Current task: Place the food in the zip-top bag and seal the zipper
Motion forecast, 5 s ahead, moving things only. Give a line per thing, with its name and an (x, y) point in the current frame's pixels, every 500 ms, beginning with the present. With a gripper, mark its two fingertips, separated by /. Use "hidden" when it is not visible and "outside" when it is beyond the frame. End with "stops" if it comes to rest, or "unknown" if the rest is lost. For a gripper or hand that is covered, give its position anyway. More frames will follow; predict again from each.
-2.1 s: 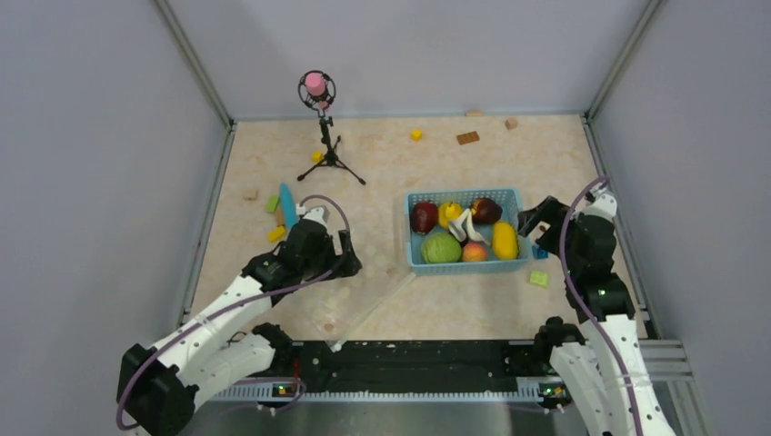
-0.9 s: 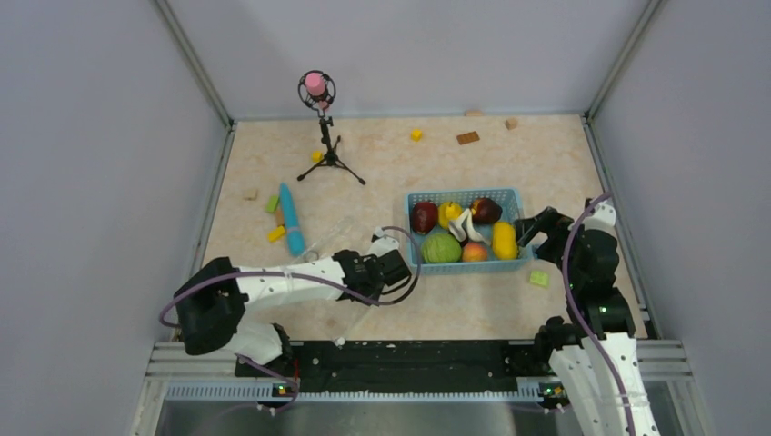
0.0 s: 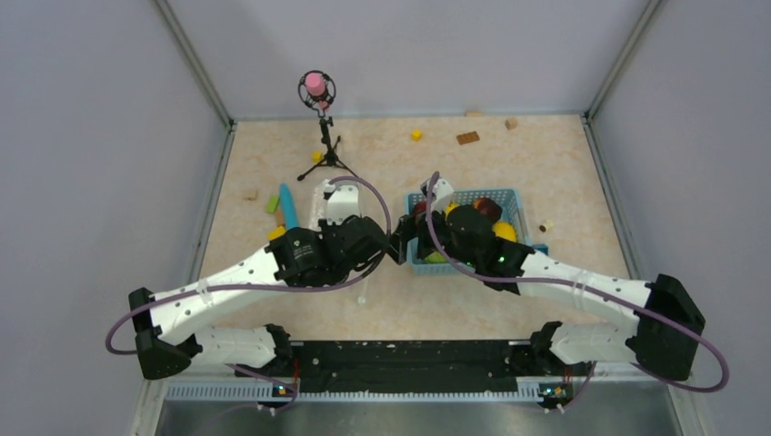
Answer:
clear zip-top bag: (337, 246) (339, 246) (339, 246) (342, 246) (349, 252) (355, 256) (352, 246) stops
green cabbage: (441, 249) (441, 249) (441, 249) (441, 249) (441, 249) (441, 249) (441, 249) (440, 249) (427, 243) (414, 236) (396, 235)
robot's left gripper: (351, 241)/(351, 241) (354, 239)/(354, 239) (355, 240)/(355, 240) (354, 248)/(354, 248) (336, 247)/(336, 247) (331, 246)/(331, 246) (348, 236)/(348, 236) (350, 233)/(350, 233) (351, 234)/(351, 234) (352, 235)/(352, 235) (358, 236)/(358, 236)
robot's right gripper: (379, 242)/(406, 228) (364, 226)/(389, 216) (370, 230)/(393, 218) (379, 235)/(379, 235) (405, 243)/(406, 243) (395, 243)/(403, 240) (393, 236)/(418, 228) (422, 247)/(456, 245) (428, 247)/(459, 246) (438, 230)/(452, 229) (397, 244)/(408, 236)

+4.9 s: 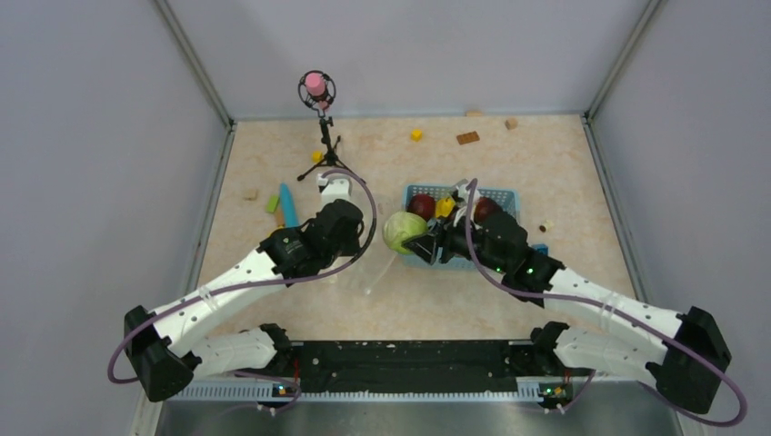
green cabbage: (404, 231) (364, 250) (339, 261) (338, 258) stops
yellow pear: (447, 210) hidden hidden hidden (445, 214) (445, 213) (435, 213) (384, 239) (362, 256) stops
robot's right gripper: (405, 241)/(415, 233) (377, 243)/(403, 231) (385, 232)/(415, 222) (435, 202)/(470, 200) (433, 198)/(459, 194) (444, 199)/(453, 197) (439, 188)/(449, 186) (381, 224)/(388, 220) (358, 224)/(387, 214) (408, 205)/(442, 204) (416, 211)/(446, 213)

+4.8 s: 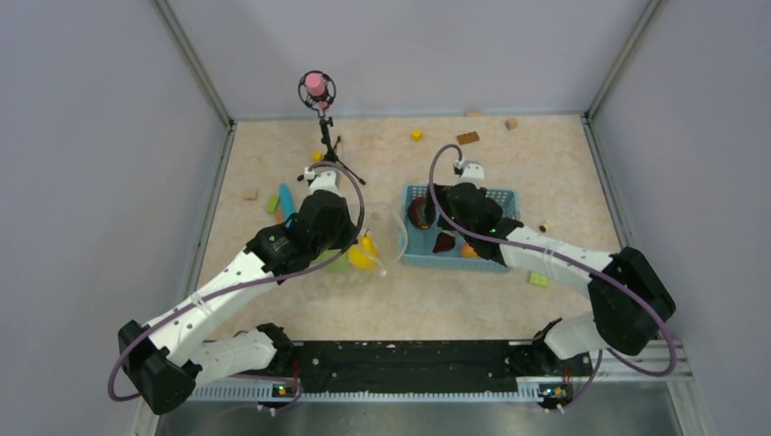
dark red oval fruit: (420, 213) (422, 212) (426, 209) (402, 214) (384, 225) (378, 236) (383, 242) stops
robot's right gripper: (421, 208)/(454, 210) (414, 211)/(442, 213) (417, 208)/(437, 209) (400, 213)/(418, 205) (369, 228)/(387, 217) (361, 234)/(388, 219) (393, 222)/(424, 208) (426, 228)/(461, 227) (421, 237)/(455, 236) (426, 235)/(458, 236) (438, 233)/(451, 234)

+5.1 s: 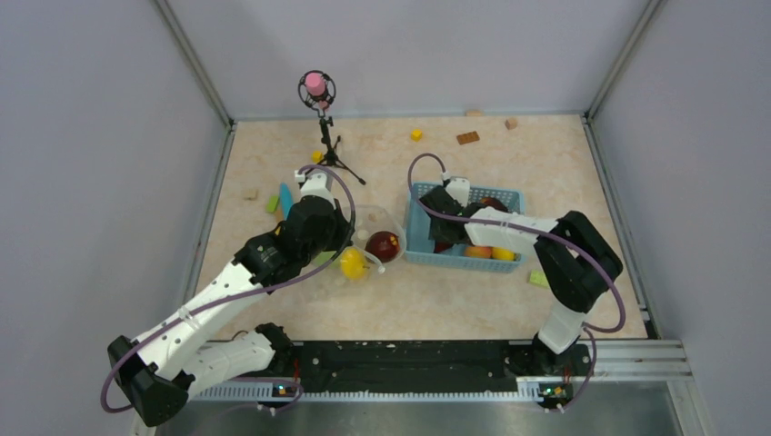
small dark red wedge-shaped food: (442, 245) (433, 234) (392, 232) (367, 238) (359, 240) (357, 241) (357, 241) (357, 241) (357, 241) hidden hidden
white garlic bulb: hidden hidden (461, 218) (461, 218) (461, 218) (459, 220) (456, 223) (454, 221) (452, 215) (406, 233) (376, 243)
robot's right gripper: (439, 232)/(452, 234) (433, 215)/(447, 215) (380, 223)/(390, 217) (355, 220)/(370, 215) (356, 227)/(384, 219) (418, 212)/(450, 212) (446, 212)/(478, 217) (452, 207)/(473, 211) (468, 208)/(472, 209) (414, 211)/(416, 210) (372, 226)/(374, 225)

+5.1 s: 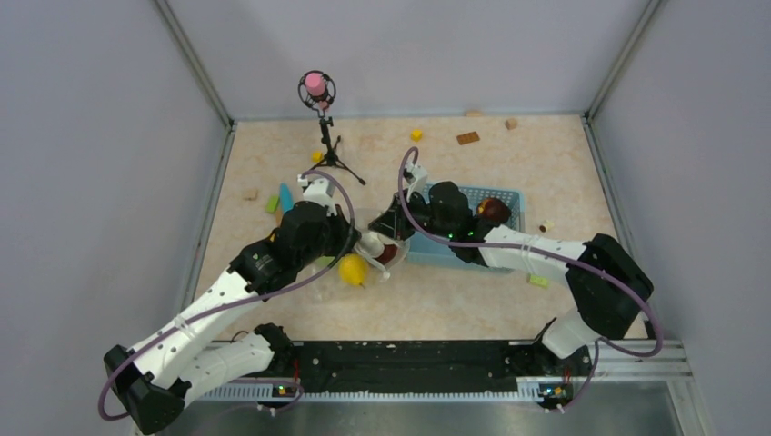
clear zip-top bag: (355, 253) (355, 254) (357, 259) (373, 265) (378, 258) stops
green cabbage: (328, 253) (330, 254) (334, 258) (357, 271) stops
yellow pear: (353, 270) (357, 271) (349, 280) (368, 301) (360, 303) stops
dark red oval fruit: (381, 251) (377, 247) (375, 259) (389, 275) (382, 278) stops
white garlic bulb: (373, 243) (364, 239) hidden (361, 261) (360, 252) stops
orange-red peach: hidden hidden hidden hidden (475, 248) (475, 248) (474, 246) (473, 240) (456, 235) (422, 237) (388, 239)
robot's right gripper: (370, 225)/(372, 224) (353, 216)/(356, 215) (347, 225)/(352, 224) (349, 240)/(368, 231) (394, 214)/(423, 204) (454, 221)/(489, 225) (456, 244)/(489, 248) (464, 238)/(482, 241) (446, 210)/(461, 207) (403, 217)/(413, 207) (364, 228)/(377, 216)

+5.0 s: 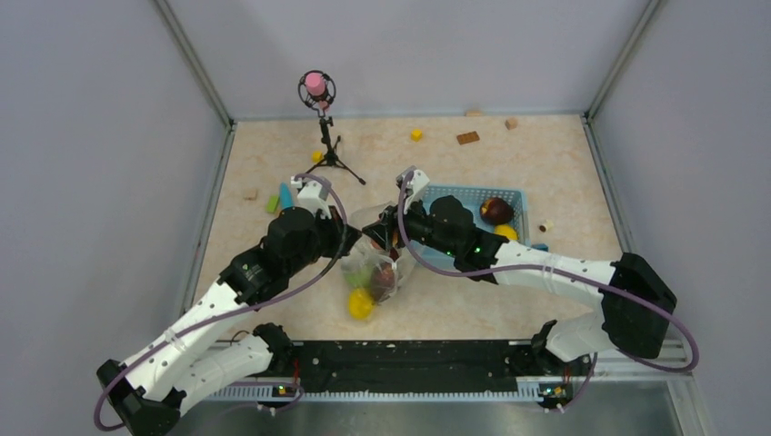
orange-red peach: (385, 240) (403, 249) (404, 251) (404, 251) (404, 251) (404, 251) (405, 251) (405, 251) (404, 254) stops
yellow mango: (505, 242) (505, 242) hidden (505, 243) (500, 242) (474, 232) (449, 222) (406, 228) (390, 234) (382, 245) (372, 265)
robot's right gripper: (363, 228)/(378, 216) (372, 231)/(400, 212) (445, 211)/(483, 212) (479, 230)/(516, 234) (486, 238)/(517, 237) (494, 236)/(514, 236) (458, 215)/(479, 214) (388, 225)/(399, 213) (377, 232)/(388, 221) (367, 239)/(386, 235) (365, 236)/(394, 231)

